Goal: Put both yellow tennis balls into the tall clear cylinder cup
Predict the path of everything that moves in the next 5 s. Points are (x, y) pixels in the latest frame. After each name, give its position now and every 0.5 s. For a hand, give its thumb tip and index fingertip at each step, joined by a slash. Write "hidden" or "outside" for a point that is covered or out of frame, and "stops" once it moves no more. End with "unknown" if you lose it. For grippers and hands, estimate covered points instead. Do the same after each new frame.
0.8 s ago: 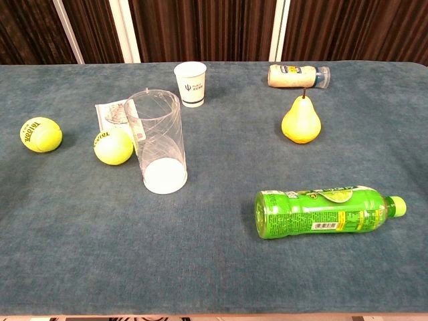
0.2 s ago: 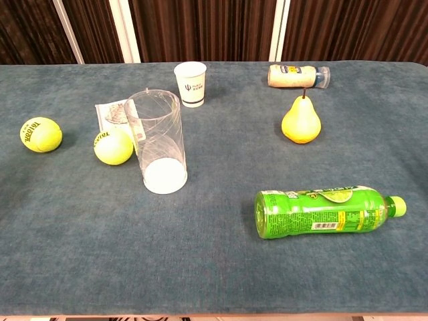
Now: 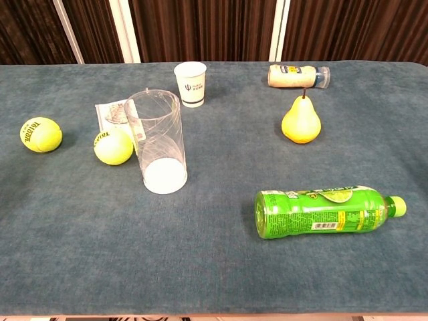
yellow tennis ball: (41, 134) (41, 134) (41, 134) (41, 134) (41, 136) (38, 124) (52, 68) (107, 34) (148, 66) (152, 96) (163, 163)
five-fingered robot hand: outside outside (23, 62)/(30, 3) (35, 140)/(67, 90) (40, 155)/(67, 116) (43, 144)/(62, 117) (61, 90)/(77, 61) (116, 61)/(136, 25) (155, 94)/(178, 59) (150, 109)/(180, 70) (133, 91)/(168, 42)

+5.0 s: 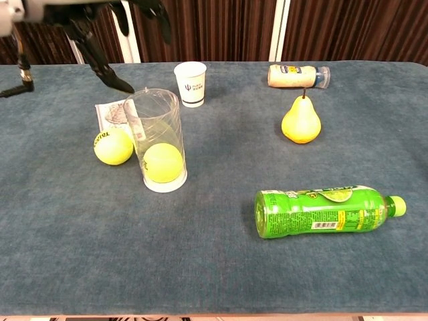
yellow tennis ball: (114, 146) (114, 146) (114, 146) (113, 147) (109, 149) (104, 110) (124, 60) (148, 64) (158, 113) (159, 135) (157, 135)
five-fingered robot hand: (133, 91)/(168, 42) (45, 86)/(77, 37) (76, 129)/(106, 84) (103, 164)/(128, 125) (112, 167)/(127, 142) (112, 128)/(127, 104) (134, 80)/(150, 52) (157, 86)/(177, 52) (157, 103)/(192, 54) outside outside

